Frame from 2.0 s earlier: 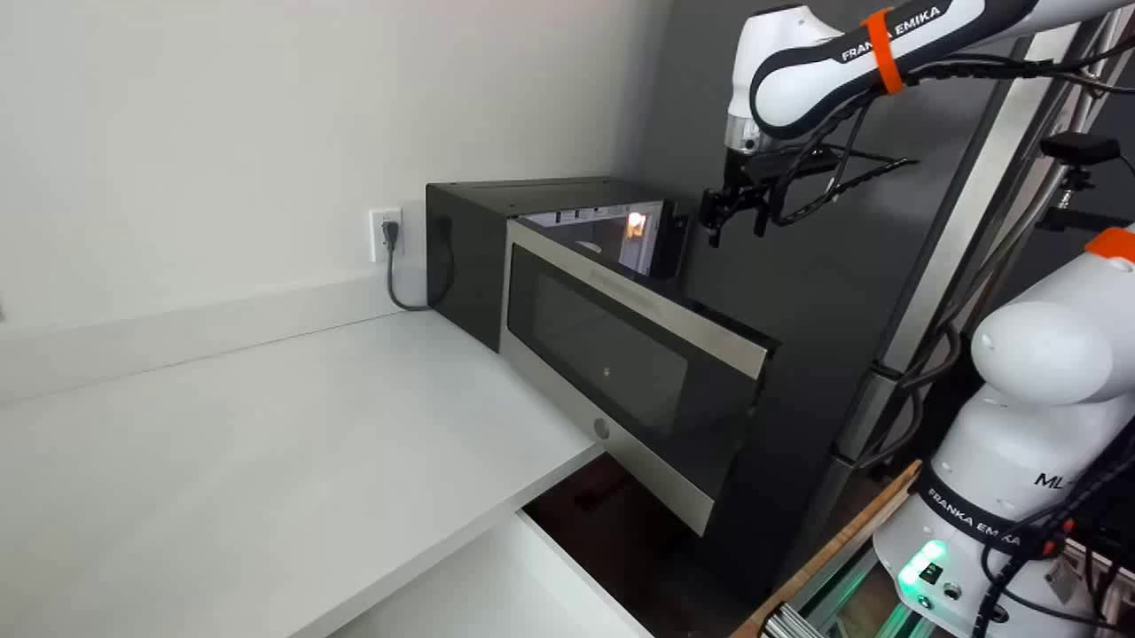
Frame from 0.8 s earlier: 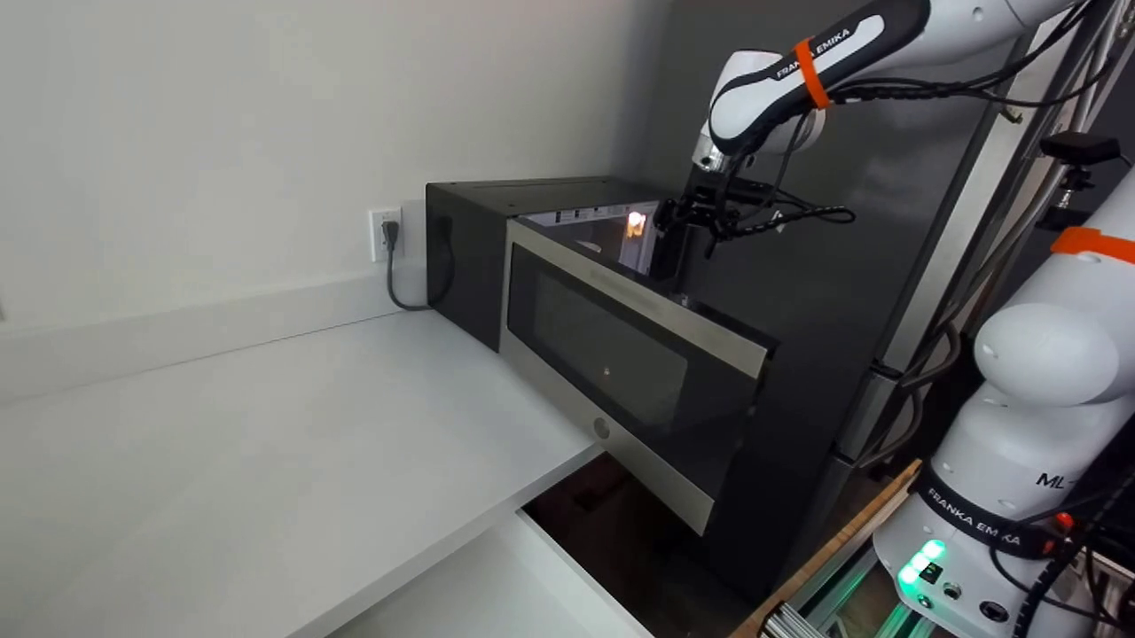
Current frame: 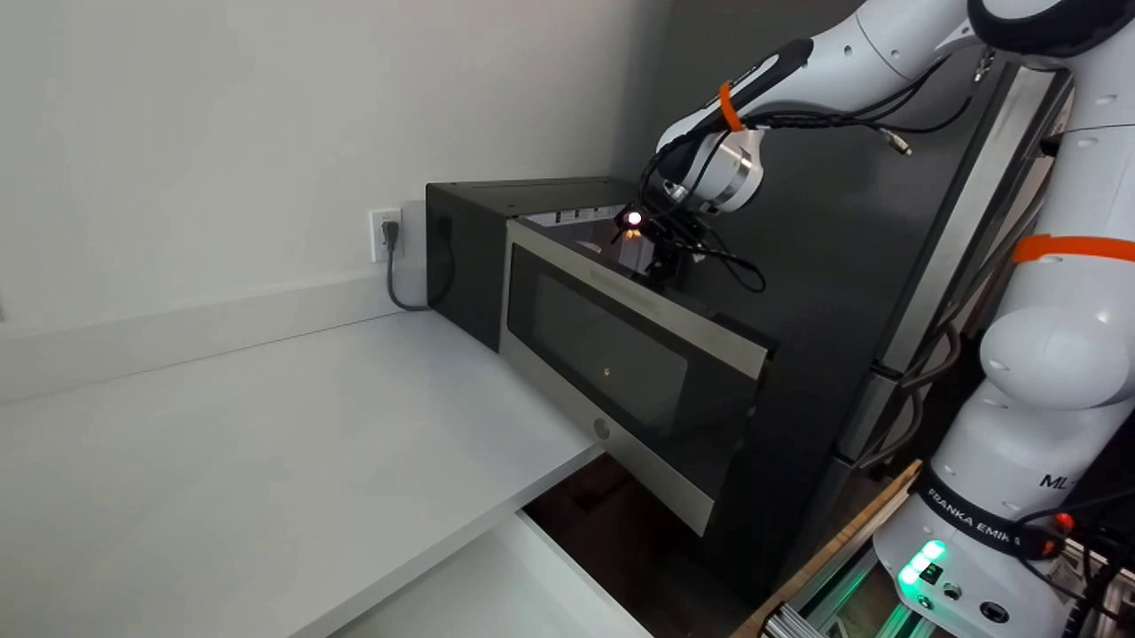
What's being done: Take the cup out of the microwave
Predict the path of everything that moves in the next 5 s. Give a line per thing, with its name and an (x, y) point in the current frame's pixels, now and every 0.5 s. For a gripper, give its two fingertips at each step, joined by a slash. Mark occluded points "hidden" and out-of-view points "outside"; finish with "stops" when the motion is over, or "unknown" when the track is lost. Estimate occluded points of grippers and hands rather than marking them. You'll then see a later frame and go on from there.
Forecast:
white patterned paper cup: (587, 260) (587, 260) (587, 260) (587, 260) (587, 260) (587, 260) (587, 260) (589, 260) (596, 258) (608, 257) (625, 257)
gripper: (645, 269)/(614, 245) (644, 270)/(613, 245) (637, 274)/(608, 248) (621, 280)/(596, 253) (620, 281)/(596, 254) (617, 282)/(595, 253) (612, 282)/(592, 252) (619, 290)/(597, 262) (621, 292)/(603, 272) (610, 279)/(605, 274) (617, 272)/(616, 271)

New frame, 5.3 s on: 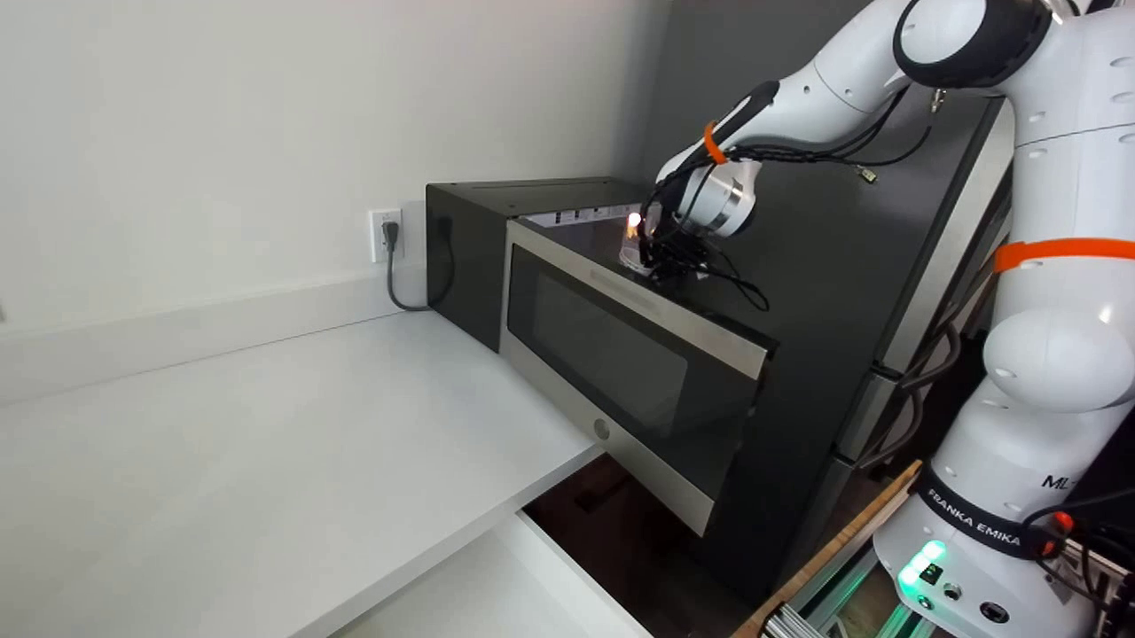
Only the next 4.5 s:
white patterned paper cup: (637, 257) (664, 266) (691, 276) (714, 285) (718, 291) stops
gripper: (644, 282)/(643, 281) (686, 286)/(685, 285) (713, 283)/(711, 283) (732, 289)/(731, 289) (732, 299)/(731, 298) (732, 293)/(731, 292) (732, 297)/(730, 296) (740, 297)/(725, 286) (748, 264)/(721, 244) (758, 238)/(720, 220)

